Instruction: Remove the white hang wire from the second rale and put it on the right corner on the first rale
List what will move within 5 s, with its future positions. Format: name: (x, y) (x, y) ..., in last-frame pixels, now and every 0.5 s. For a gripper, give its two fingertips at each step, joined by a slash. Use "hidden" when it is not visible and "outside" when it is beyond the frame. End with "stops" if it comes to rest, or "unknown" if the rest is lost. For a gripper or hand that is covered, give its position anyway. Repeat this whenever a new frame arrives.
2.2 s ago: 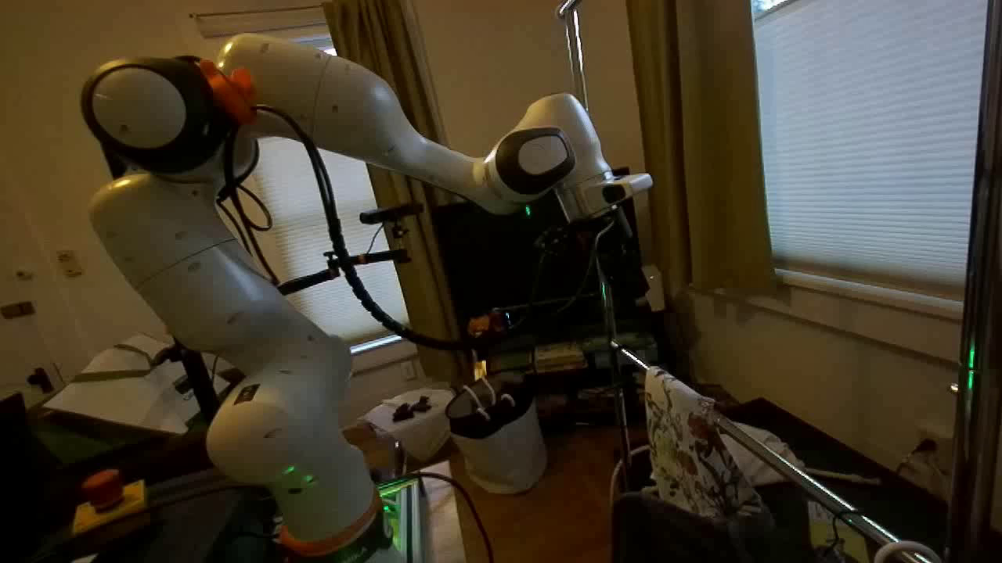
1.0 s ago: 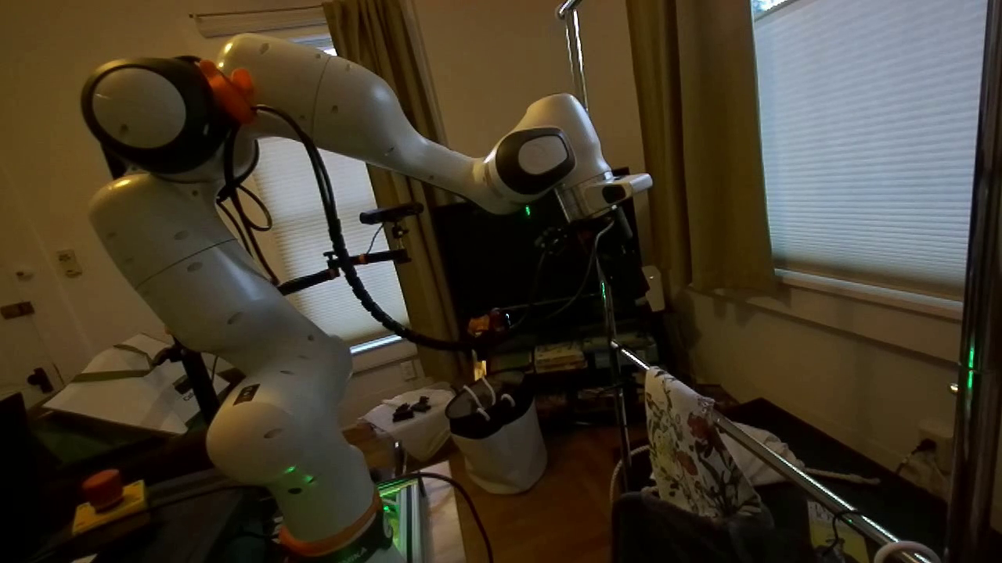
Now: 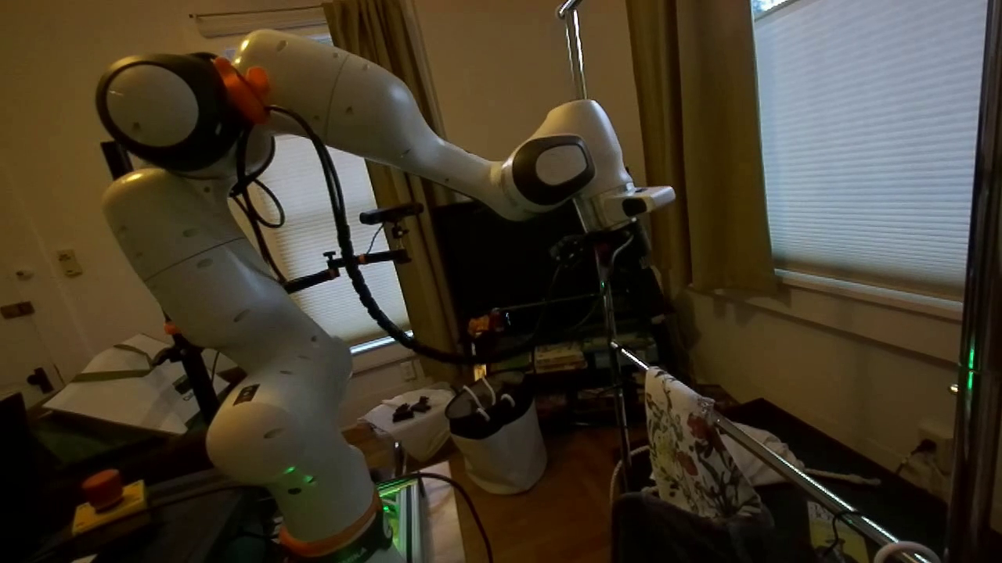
gripper: (665, 336)/(647, 323) (725, 427)/(705, 398) (711, 495)/(687, 458) (719, 493)/(695, 456) outside/(680, 544) outside/(687, 537) outside/(687, 537) outside outside outside outside

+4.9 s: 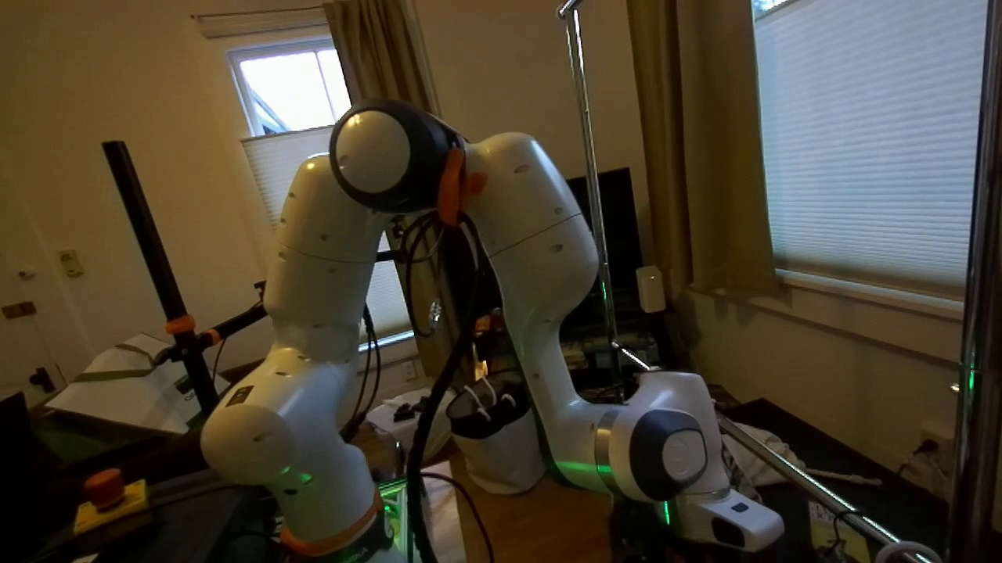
white plastic hanger: (905, 555) (905, 555) (905, 555) (906, 555) (916, 550) (917, 545) (916, 542) (900, 540) (848, 542) (797, 543) (765, 550)

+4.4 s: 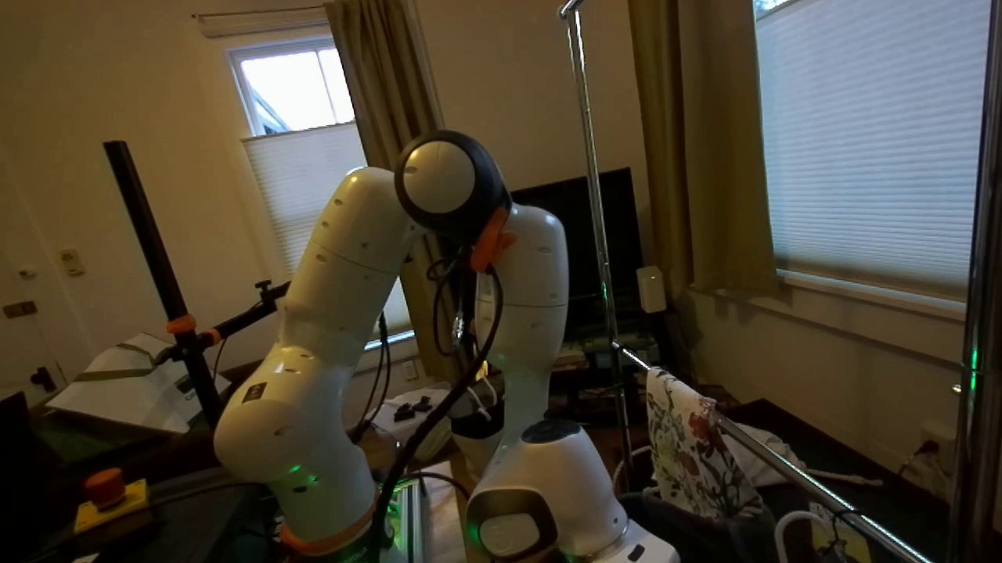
white plastic hanger: (803, 541) (771, 549) (740, 556) hidden hidden hidden hidden hidden hidden hidden (778, 549)

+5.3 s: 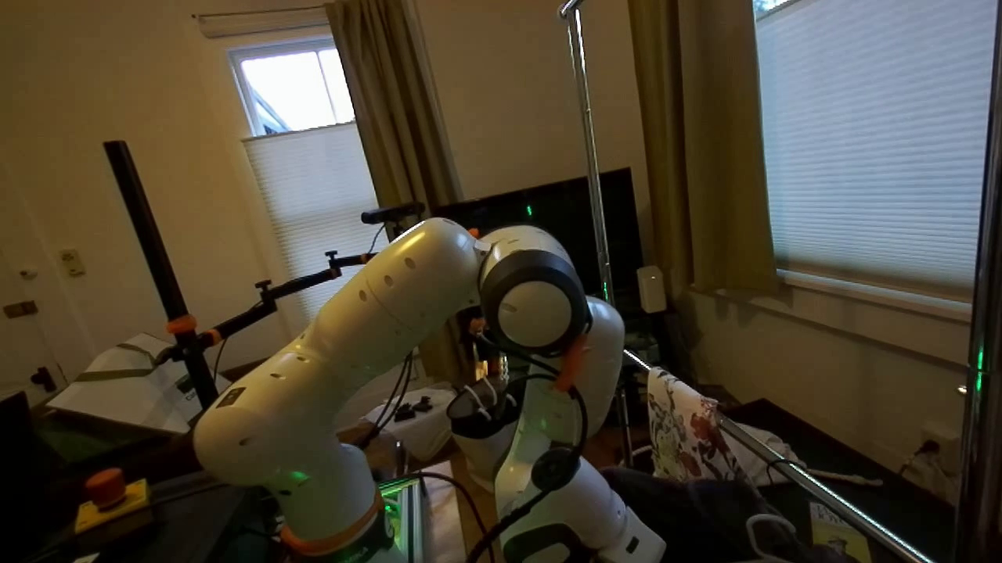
white plastic hanger: (770, 551) (753, 551) (753, 546) (759, 552) hidden hidden hidden hidden hidden (807, 539) (859, 505)
chrome clothes rack: (770, 360) (750, 354) stops

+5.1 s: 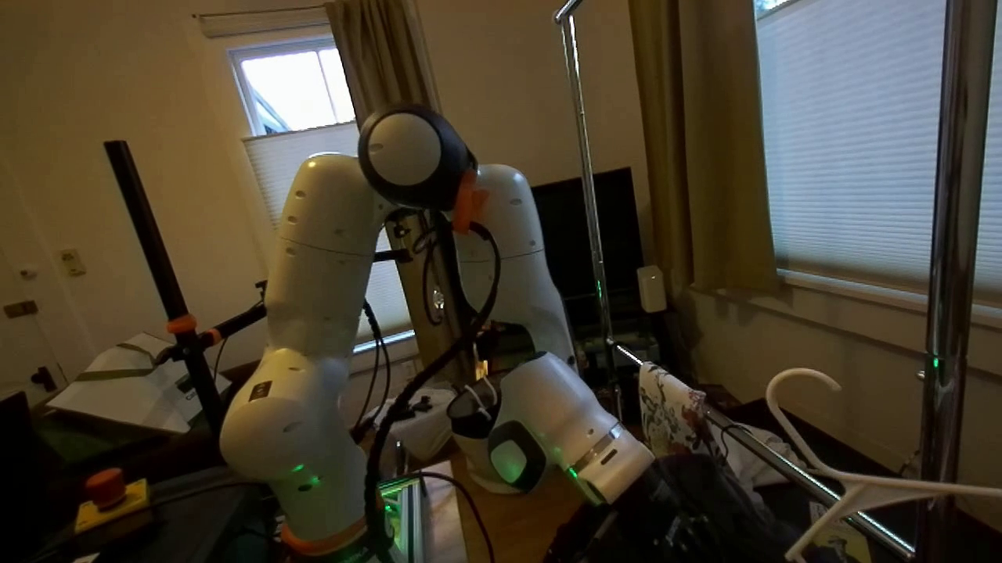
white plastic hanger: (866, 500) (905, 428) (900, 400) (928, 365) (955, 329) (960, 267) (920, 154) (892, 78) hidden hidden hidden
gripper: outside outside outside (877, 524)/(872, 518) (966, 428)/(953, 422) outside (908, 183)/(894, 182) (834, 15)/(818, 24) outside outside outside

